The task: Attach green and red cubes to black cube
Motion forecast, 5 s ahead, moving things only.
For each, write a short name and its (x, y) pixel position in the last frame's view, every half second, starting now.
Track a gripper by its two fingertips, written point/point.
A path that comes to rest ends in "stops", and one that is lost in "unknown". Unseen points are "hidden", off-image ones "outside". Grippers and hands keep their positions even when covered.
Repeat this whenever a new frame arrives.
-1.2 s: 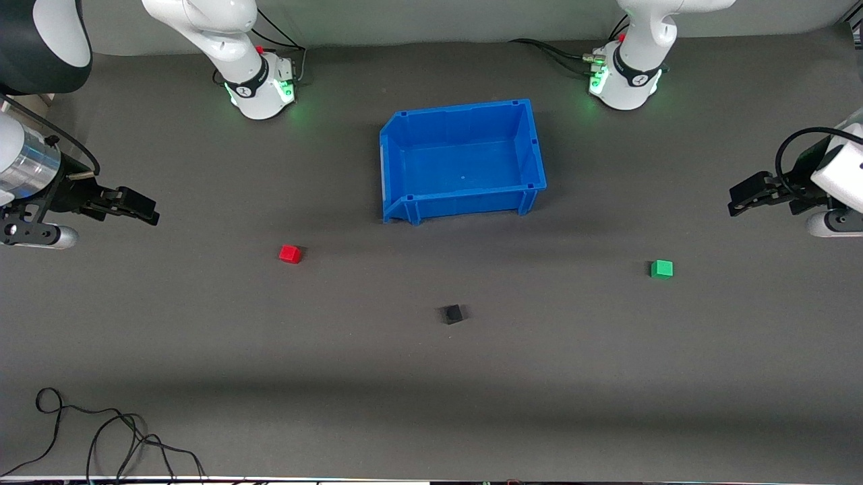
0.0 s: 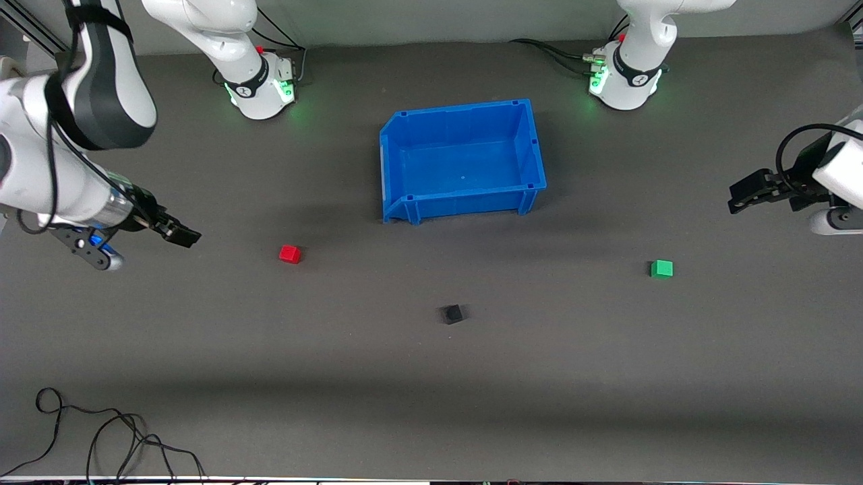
red cube: (290, 253) (290, 253) (290, 253) (290, 253) (290, 253) (289, 255) (287, 258) (317, 273) (353, 291) (390, 307) (420, 310)
green cube: (662, 268) (662, 268) (662, 268) (662, 268) (662, 268) (662, 268) (662, 268) (647, 277) (628, 287) (607, 297) (531, 309)
robot's left gripper: (733, 209)/(790, 206) (743, 224)/(782, 193) (753, 235)/(765, 187) (749, 241)/(749, 196) (712, 256)/(702, 217) (681, 270)/(674, 235) (671, 277)/(667, 243) (666, 274)/(664, 256) (669, 285)/(666, 272) (612, 306)/(609, 292) (529, 319)/(524, 305)
robot's right gripper: (166, 214)/(197, 238) (204, 224)/(217, 261) (231, 234)/(238, 270) (275, 236)/(275, 270) (281, 235)/(281, 264) (285, 244)/(284, 262) (282, 249)/(282, 264) (296, 264)/(295, 279) (346, 280)/(345, 296) (386, 298)/(384, 315) (411, 306)/(412, 321)

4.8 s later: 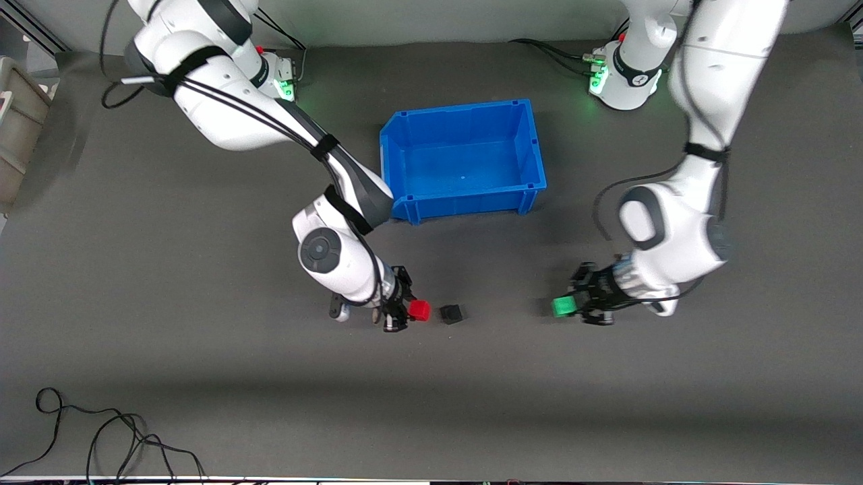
red cube: (418, 310) (422, 310) (432, 314) stops
green cube: (564, 306) (498, 313) (478, 311) (471, 310) (465, 311) stops
robot's left gripper: (568, 315)/(564, 300) (505, 320)/(500, 306) (484, 319)/(479, 306) (473, 315)/(468, 302) (470, 317)/(466, 303) (475, 327)/(466, 295) (523, 341)/(517, 304) (623, 314)/(635, 277) (681, 261)/(712, 233) (699, 228)/(749, 222) (720, 219)/(774, 218)
robot's right gripper: (413, 302)/(412, 319) (416, 305)/(417, 319) (426, 309)/(427, 324) (430, 315)/(431, 329) (430, 314)/(431, 330) (424, 304)/(427, 338) (344, 277)/(353, 311) (265, 241)/(292, 266) (185, 230)/(224, 247) (108, 215)/(160, 217) (126, 226)/(173, 226)

